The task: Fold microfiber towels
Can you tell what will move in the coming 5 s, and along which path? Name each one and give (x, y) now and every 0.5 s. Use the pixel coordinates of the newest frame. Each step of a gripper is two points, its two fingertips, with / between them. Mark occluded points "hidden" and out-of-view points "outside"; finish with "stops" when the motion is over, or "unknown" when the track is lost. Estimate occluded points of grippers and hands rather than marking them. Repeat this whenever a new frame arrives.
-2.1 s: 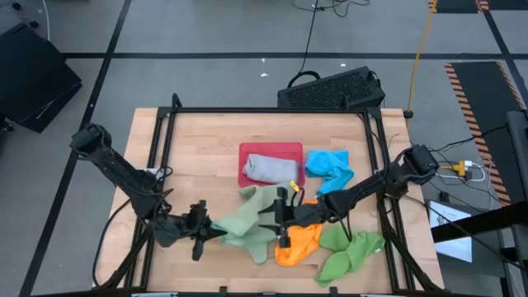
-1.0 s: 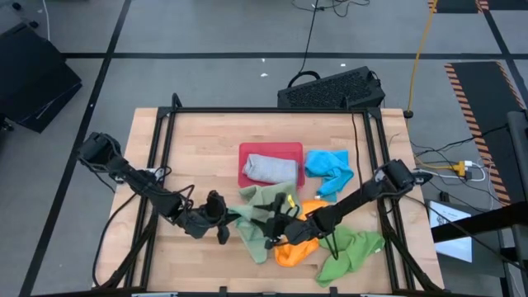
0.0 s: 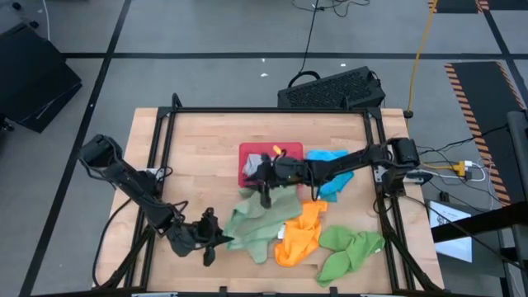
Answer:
robot's left gripper: (234, 238)/(234, 238) (240, 234)/(240, 235) (246, 229)/(246, 229) (248, 228)/(248, 229) (250, 224)/(250, 224) (246, 218)/(249, 230) (245, 220)/(248, 230) (246, 224)/(248, 233) (243, 233)/(244, 240) (242, 226)/(243, 232) (243, 220)/(244, 225)
robot's right gripper: (242, 185)/(243, 181) (250, 212)/(249, 200) (257, 238)/(258, 226) (252, 232)/(252, 222) (251, 225)/(251, 225) (249, 221)/(249, 220) (247, 225)/(247, 225) (242, 228)/(242, 228) (245, 223)/(245, 223) stops

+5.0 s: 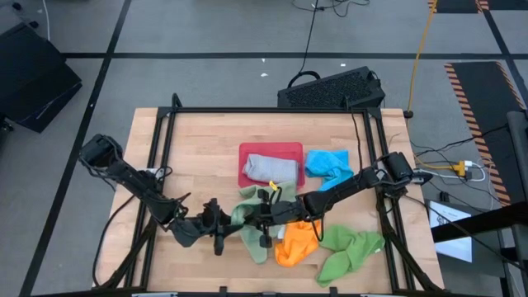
pale green towel: (262, 217) (255, 218) (251, 219) (251, 219) (250, 219) (250, 219) (250, 219) (249, 219) (245, 219) stops
robot's left gripper: (243, 220)/(244, 225) (228, 221)/(229, 221) (213, 229)/(214, 230) (205, 228)/(210, 242) (213, 239)/(212, 250) (214, 240)/(214, 249) (214, 237)/(213, 245) (213, 238)/(213, 239) (202, 246)/(202, 246) (206, 245)/(205, 247) (204, 239)/(203, 250)
robot's right gripper: (241, 223)/(241, 222) (249, 231)/(248, 222) (258, 233)/(257, 223) (261, 240)/(260, 231) stops

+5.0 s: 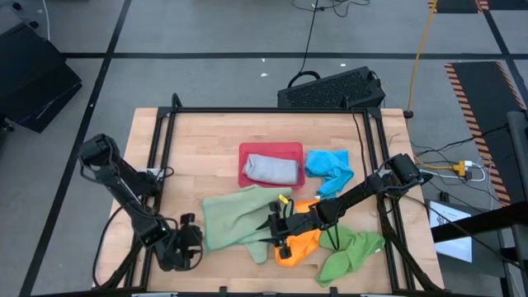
robot's left gripper: (204, 239)/(203, 250) (209, 204)/(210, 208) (196, 202)/(197, 204) (234, 223)/(233, 226) (212, 216)/(213, 223) (227, 229)/(227, 240) (234, 225)/(234, 235) (225, 222)/(225, 222) (199, 204)/(199, 204) (188, 199)/(189, 204) (216, 210)/(218, 218)
robot's right gripper: (258, 240)/(256, 230) (241, 238)/(241, 228) (260, 225)/(260, 216) (280, 227)/(281, 218) (283, 234)/(283, 224) (279, 230)/(279, 221) (278, 228)/(278, 219) stops

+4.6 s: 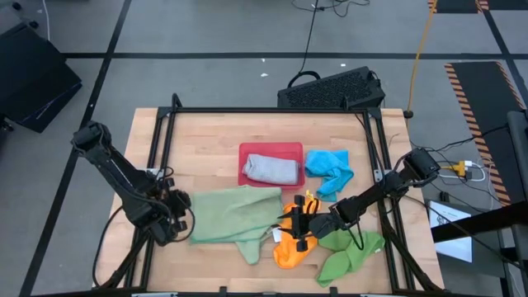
robot's left gripper: (188, 196)/(190, 203) (223, 212)/(225, 220) (250, 200)/(252, 213) (254, 177)/(256, 192) (254, 182)/(255, 193) (257, 185)/(258, 196) (258, 186)/(257, 196) (252, 189)/(252, 190) (230, 209)/(230, 209) (226, 216)/(225, 216) (225, 214)/(225, 215)
robot's right gripper: (278, 228)/(278, 219) (277, 224)/(277, 214) (286, 222)/(286, 213) (283, 201)/(285, 192) (274, 197)/(277, 185) (273, 190)/(273, 189) (263, 187)/(263, 187) (261, 187)/(261, 186) (267, 212)/(267, 200) (267, 226)/(267, 213) (289, 233)/(288, 228)

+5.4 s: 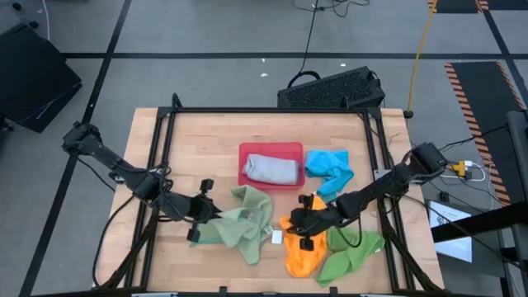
pale green towel: (238, 224) (238, 224) (237, 223) (235, 221) (234, 218) (234, 216) stops
robot's left gripper: (227, 215)/(227, 216) (230, 218)/(229, 218) (233, 213)/(233, 214) (240, 199)/(239, 200) (245, 187)/(244, 191) (227, 192)/(227, 201) (224, 187)/(225, 197) (214, 188)/(216, 197) (196, 202)/(199, 210) (184, 201)/(188, 208) (185, 202)/(189, 209)
robot's right gripper: (286, 229)/(286, 223) (278, 218)/(281, 205) (264, 218)/(264, 208) (269, 214)/(269, 214) (268, 213)/(269, 205) (270, 213)/(271, 205) (270, 210)/(271, 201) (266, 208)/(266, 197) (264, 208)/(264, 201) (264, 212)/(264, 211) (266, 206)/(267, 200)

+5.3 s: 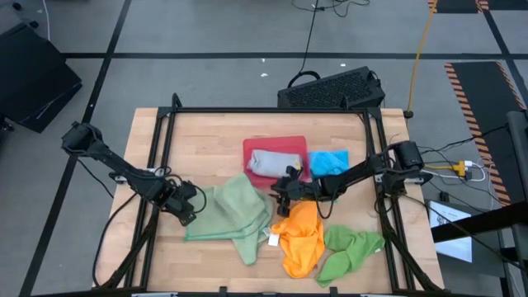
red tray: (276, 161) (273, 146) stops
folded grey towel: (275, 164) (273, 149) stops
robot's left gripper: (185, 202)/(189, 209) (183, 197)/(187, 204) (186, 197)/(191, 203) (190, 195)/(194, 202) (191, 193)/(195, 200) (191, 193)/(195, 200) (191, 201)/(194, 208) (185, 182)/(189, 190) (192, 175)/(197, 188) (190, 179)/(195, 191) (190, 195)/(190, 195)
robot's right gripper: (268, 193)/(270, 186) (266, 192)/(268, 186) (265, 208)/(266, 201) (261, 209)/(262, 204) (264, 215)/(264, 215) (269, 213)/(270, 212) (275, 213)/(276, 206) (277, 211)/(277, 203) (279, 215)/(278, 207) (281, 222)/(279, 215) (272, 215)/(271, 207)

